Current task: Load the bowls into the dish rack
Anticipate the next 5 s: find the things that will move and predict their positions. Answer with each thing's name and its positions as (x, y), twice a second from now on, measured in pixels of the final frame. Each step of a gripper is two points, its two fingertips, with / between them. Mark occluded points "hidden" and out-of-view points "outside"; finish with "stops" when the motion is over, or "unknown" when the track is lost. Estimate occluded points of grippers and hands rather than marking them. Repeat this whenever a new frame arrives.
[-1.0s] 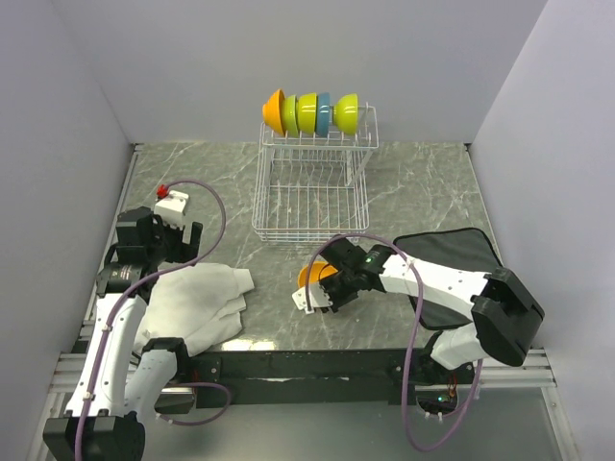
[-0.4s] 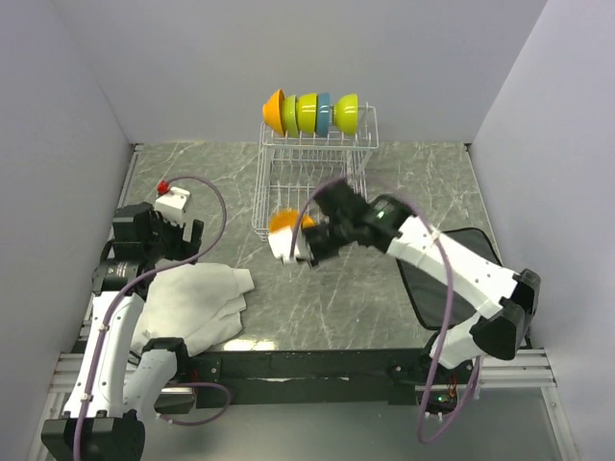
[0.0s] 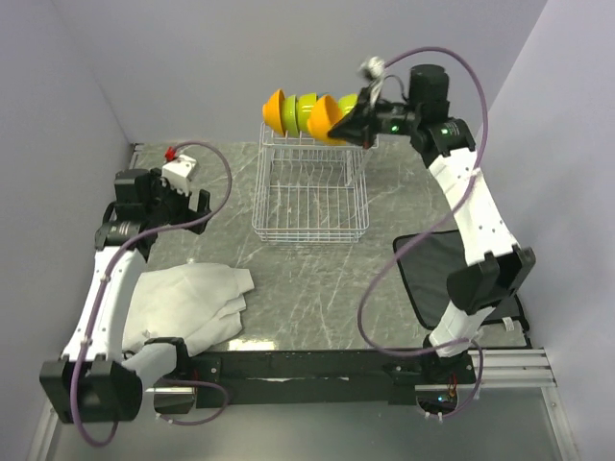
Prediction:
orange bowl: (327, 119) (358, 105) (376, 98) (374, 103) (374, 106) (369, 108) (359, 109) stops
robot's left gripper: (182, 199)/(212, 213) (185, 188)/(211, 206) (180, 198)/(205, 216) (175, 204)/(201, 222) (183, 208)/(206, 229) (188, 215)/(209, 237) (187, 216)/(208, 239) (193, 217)/(214, 240) (195, 217)/(215, 240) (197, 217)/(217, 240) (200, 218)/(219, 242)
robot's right gripper: (327, 133)/(327, 133) (368, 101)/(368, 101) (385, 95)/(385, 95) (383, 98)/(383, 98) (382, 100)/(382, 100) (380, 105)/(380, 105) (370, 104)/(370, 104) (376, 106)/(376, 106) (374, 111)/(374, 111) (370, 110)/(370, 110) (368, 112)/(368, 112)

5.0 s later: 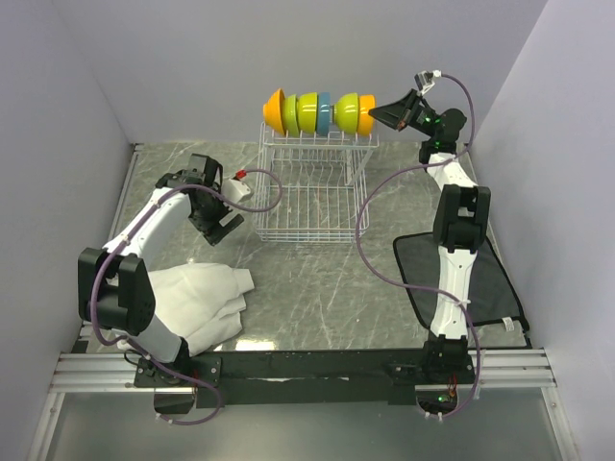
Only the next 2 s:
robot's left gripper: (200, 218)/(219, 242) (206, 220)/(224, 244) (207, 217)/(226, 241) (186, 190)/(213, 208) (179, 180)/(211, 187)
robot's right gripper: (368, 112)/(368, 112) (369, 111)/(368, 113) (381, 109)/(380, 115) (410, 117)/(417, 127) (413, 152)/(445, 155)

